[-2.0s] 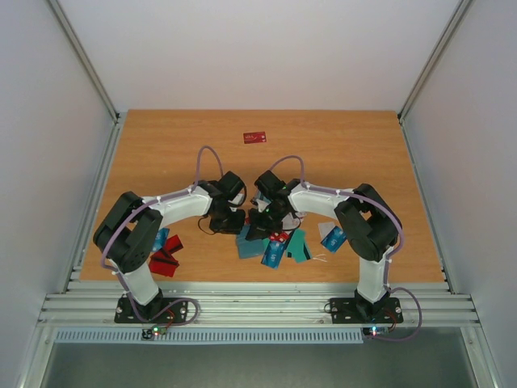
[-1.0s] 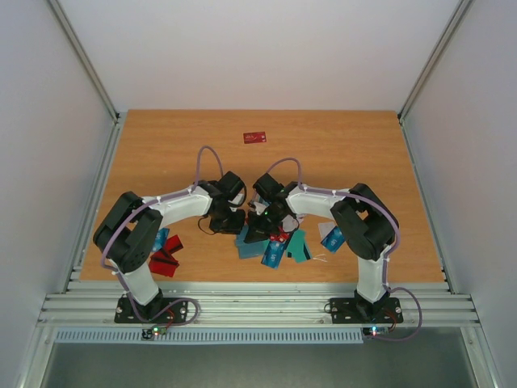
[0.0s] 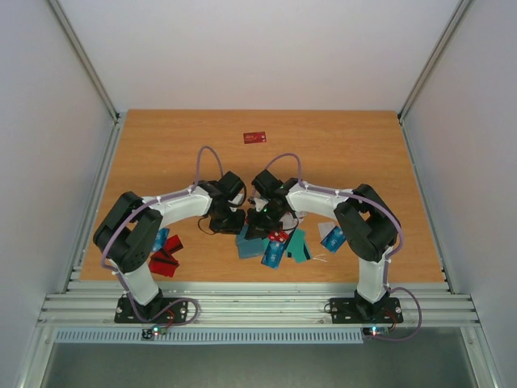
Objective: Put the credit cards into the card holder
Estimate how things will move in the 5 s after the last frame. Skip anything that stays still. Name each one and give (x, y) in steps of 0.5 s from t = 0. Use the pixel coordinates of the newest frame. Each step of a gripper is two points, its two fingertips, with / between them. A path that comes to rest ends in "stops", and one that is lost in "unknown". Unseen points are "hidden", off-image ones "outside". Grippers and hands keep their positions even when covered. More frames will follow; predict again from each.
robot's left gripper: (238, 233)/(238, 233) (238, 233)/(238, 233) (238, 233)/(238, 233) (238, 233)/(238, 233) (238, 233)/(238, 233) (225, 226)/(235, 226) (197, 177)/(229, 182) (149, 177)/(180, 178) (149, 190)/(178, 189) (156, 184)/(183, 184) (154, 179)/(182, 179)
robot's right gripper: (247, 238)/(247, 238) (248, 239)/(248, 239) (248, 239)/(248, 239) (249, 241)/(249, 241) (249, 242)/(250, 242) (251, 228)/(262, 228) (273, 170)/(304, 170) (333, 176)/(367, 174) (340, 200)/(369, 200) (333, 180)/(360, 179) (338, 179)/(365, 180)

